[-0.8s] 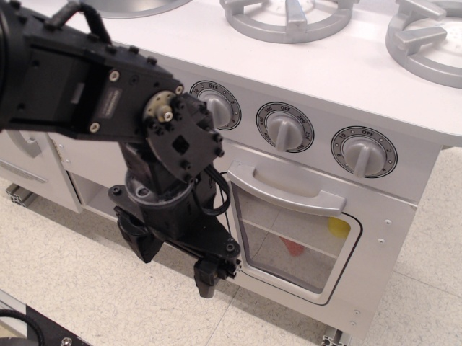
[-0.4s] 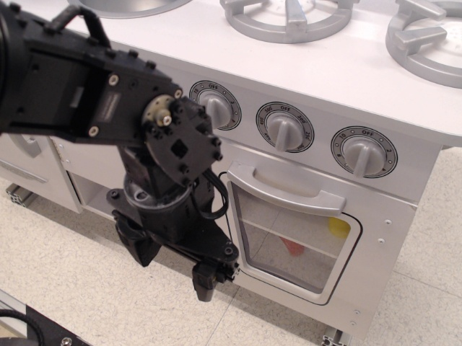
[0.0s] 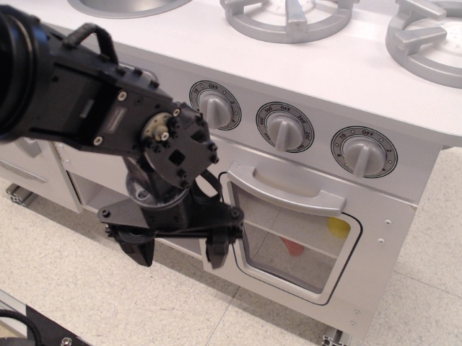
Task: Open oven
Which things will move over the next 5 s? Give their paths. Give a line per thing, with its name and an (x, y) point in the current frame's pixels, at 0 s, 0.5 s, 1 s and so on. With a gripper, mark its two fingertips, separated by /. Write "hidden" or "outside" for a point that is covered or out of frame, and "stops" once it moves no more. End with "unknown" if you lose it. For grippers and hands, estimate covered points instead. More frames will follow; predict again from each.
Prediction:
white oven door with window: (294, 235) (294, 235) (294, 235) (294, 235) (294, 235) (292, 239) (282, 259) (282, 259) (282, 259) (282, 259) (282, 270)
black robot gripper: (148, 265)/(216, 267) (176, 252)/(228, 228) (204, 236)/(245, 196) (228, 223)/(263, 180) (235, 227)/(271, 185) (234, 235)/(270, 192) (204, 259)/(250, 221) (175, 216)/(235, 197) (171, 181)/(231, 172) (171, 180)/(228, 176) (175, 214)/(230, 210)

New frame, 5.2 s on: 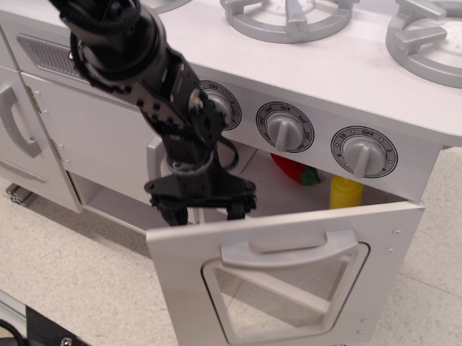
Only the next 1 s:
white oven door with window: (282, 280) (335, 295) (389, 296)
black robot gripper: (180, 234)/(235, 230) (202, 289)/(263, 290) (238, 333)/(301, 337)

